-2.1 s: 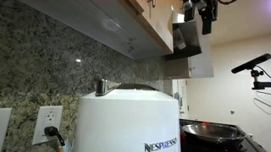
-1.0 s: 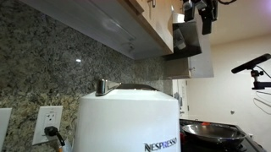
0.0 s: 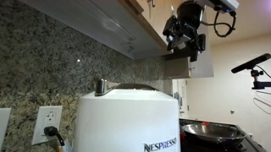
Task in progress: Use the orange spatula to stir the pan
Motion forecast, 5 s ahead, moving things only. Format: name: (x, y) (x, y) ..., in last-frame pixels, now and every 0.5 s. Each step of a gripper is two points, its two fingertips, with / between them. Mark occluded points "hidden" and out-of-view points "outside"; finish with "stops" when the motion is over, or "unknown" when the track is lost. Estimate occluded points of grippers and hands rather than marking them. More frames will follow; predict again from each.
gripper: (191, 61)/(170, 50) (207, 85)/(181, 79) (214, 97)/(184, 93) (213, 99)/(184, 95) (197, 92)/(172, 88) (188, 97)/(170, 94) (184, 113)/(167, 109) (177, 114)/(161, 110) (173, 117)/(158, 112) (171, 120)/(160, 116) (167, 119)/(164, 118)

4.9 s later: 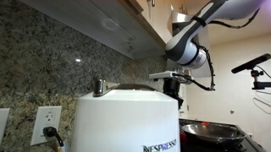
orange spatula: (170, 124) (172, 121) (174, 117) (174, 118) (173, 120) (172, 122) (170, 125) stops
gripper: (168, 120)/(163, 118) (166, 115)/(165, 114) (164, 106)/(163, 106) (165, 108)/(164, 107) (166, 115)/(164, 114) (174, 117)/(163, 115) (179, 116)/(164, 113) (177, 118)/(162, 114) (174, 119)/(158, 116) (174, 121)/(159, 118) (169, 123)/(162, 121)

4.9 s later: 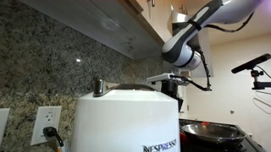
orange spatula: (170, 125) (170, 125) (170, 125) (170, 125) (170, 125) (170, 125) (170, 125) (169, 125) (169, 125) (173, 124) (175, 120)
gripper: (170, 123)/(162, 121) (165, 121)/(163, 121) (164, 120)/(163, 120) (173, 123)/(163, 121) (183, 123)/(167, 121) (183, 123)/(167, 121) (183, 123)/(166, 121) (180, 126)/(167, 124) (172, 128)/(169, 128) (171, 128)/(169, 127) (170, 119)/(168, 118)

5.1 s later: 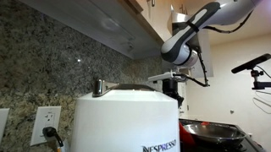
orange spatula: (175, 120) (174, 127) (174, 128) (174, 128) (174, 128) (174, 128) (174, 128) (174, 128) (175, 129) (178, 130) (178, 128)
gripper: (171, 119)/(168, 118) (178, 120)/(165, 119) (184, 119)/(167, 118) (191, 127)/(174, 126) (190, 129)/(174, 128) (190, 129)/(174, 128) (192, 130)/(177, 129) (190, 131)/(175, 130) (184, 131)/(175, 129) (177, 130)/(175, 130) (177, 130)/(174, 130)

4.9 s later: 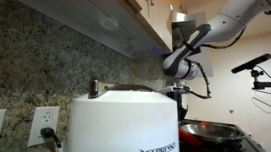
orange spatula: (178, 130) (176, 123) (173, 116) (178, 107) (186, 114) (187, 118) (187, 120) (188, 122) (191, 123) (190, 123) (189, 120)
gripper: (177, 130)/(174, 130) (176, 128)/(174, 127) (174, 116)/(172, 116) (178, 108)/(176, 107) (185, 115)/(183, 114) (189, 122)/(186, 121) (188, 123)/(186, 122) (192, 127)/(190, 127) (196, 129)/(194, 128) (194, 127)/(192, 126) (188, 123)/(186, 122)

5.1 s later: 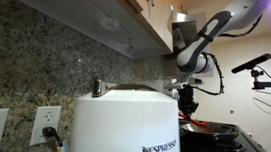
orange spatula: (188, 119) (189, 118) (189, 120) (193, 119) (191, 115) (189, 114) (188, 114) (192, 115) (196, 114) (190, 113) (185, 115)
gripper: (188, 121)/(186, 120) (188, 119)/(186, 118) (189, 125)/(187, 124) (196, 122)/(194, 121) (192, 117)/(190, 116) (182, 115)/(180, 115) (186, 116)/(184, 115) (194, 119)/(192, 119) (197, 116)/(195, 115) (190, 115)/(188, 114) (184, 117)/(182, 116)

